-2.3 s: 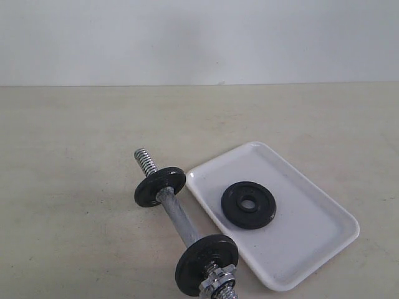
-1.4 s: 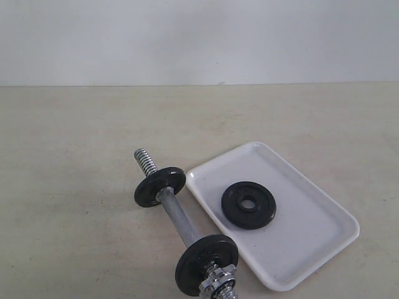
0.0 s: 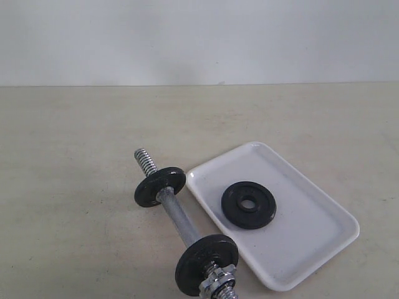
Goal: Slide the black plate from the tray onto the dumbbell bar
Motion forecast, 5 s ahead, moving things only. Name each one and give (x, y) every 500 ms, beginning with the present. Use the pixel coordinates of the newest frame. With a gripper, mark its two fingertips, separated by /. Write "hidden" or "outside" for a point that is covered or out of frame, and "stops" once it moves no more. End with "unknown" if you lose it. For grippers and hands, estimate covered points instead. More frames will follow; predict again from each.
robot's left gripper: outside outside outside outside outside (36, 164)/(48, 170) (66, 169)/(74, 155) (100, 150)/(102, 125) (87, 122)/(99, 116) (26, 66)/(45, 70) outside
robot's right gripper: outside outside outside outside outside outside (388, 177)/outside (376, 171)/outside (376, 174)/outside (375, 175)/outside (376, 168)/outside

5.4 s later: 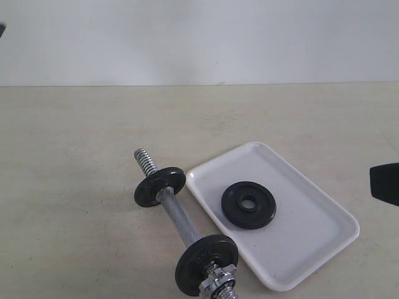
dumbbell with chrome bar: (184, 227) (184, 227) (184, 227) (184, 227) (185, 226) (192, 224) (193, 224) (192, 225) (191, 225) (169, 226) (116, 227)
robot's left gripper: outside outside (101, 130)/(105, 130) (102, 212)/(141, 197) (175, 215)/(208, 188) (174, 222)/(207, 197) (173, 210)/(204, 186) (170, 215)/(200, 193) (177, 207)/(190, 198) (173, 211)/(187, 206) (119, 230)/(133, 233)
robot's right gripper: (375, 181)/outside (375, 181)/outside (375, 182)/outside (375, 185)/outside (370, 191)/outside (370, 200)/outside stops

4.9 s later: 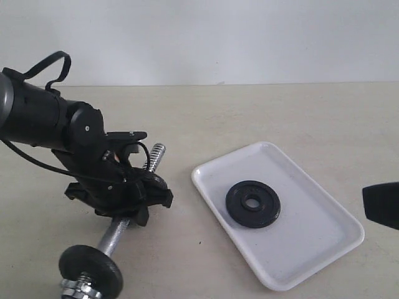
dumbbell with chrome bar: (118, 227) (107, 228) (96, 228) (89, 230) (79, 232) (82, 238) (92, 245) stops
robot's left gripper: (126, 230)/(140, 232) (108, 231)/(120, 239) (110, 232)/(121, 239) (114, 220)/(125, 227) (105, 194)/(116, 202) (107, 230)/(117, 240) (117, 228)/(126, 237) stops
robot's right gripper: (370, 201)/outside (370, 201)/outside (370, 201)/outside (370, 203)/outside (352, 232)/(394, 215) (349, 196)/(382, 189) (315, 199)/(352, 197) (301, 184)/(334, 183) (291, 189)/(334, 189) (311, 154)/(347, 147) (374, 198)/outside

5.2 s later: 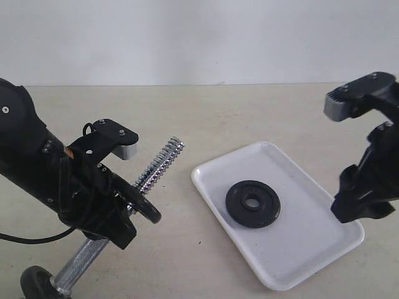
robot's right gripper: (345, 212)/(375, 191) (265, 188)/(305, 168) (235, 198)/(281, 181) (225, 206)/(268, 183) (230, 211)/(272, 186) (232, 221)/(271, 195) (240, 226)/(279, 198) (241, 227)/(281, 200) (238, 223)/(278, 197) (238, 220)/(275, 197) (234, 217)/(272, 195)

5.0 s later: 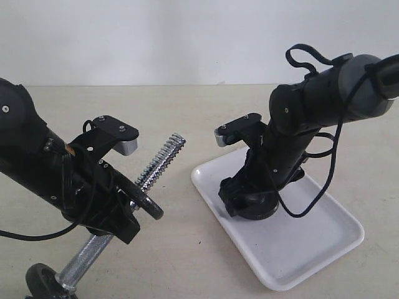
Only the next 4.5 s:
dumbbell with chrome bar: (97, 242) (97, 242) (97, 242) (92, 240) (87, 237) (84, 235) (88, 231) (89, 228) (87, 225) (85, 227)
black weight plate: (252, 197) (254, 199) (264, 189) (249, 171) (234, 154) (220, 139) (206, 134) (197, 130) (195, 126) (186, 123)
robot's left gripper: (123, 222)/(132, 230) (123, 222)/(132, 230) (123, 222)/(132, 230) (120, 222)/(129, 232) (111, 221)/(118, 233) (113, 218)/(120, 230) (122, 209)/(129, 221) (124, 208)/(130, 220) (121, 198)/(128, 211) (121, 200)/(127, 213)
robot's right gripper: (234, 217)/(272, 195) (235, 214)/(273, 193) (240, 201)/(282, 180) (239, 196)/(281, 174) (218, 145)/(265, 129) (189, 142)/(237, 135) (175, 139)/(224, 135) (170, 134)/(218, 132) (167, 127)/(216, 127) (156, 123)/(206, 126)

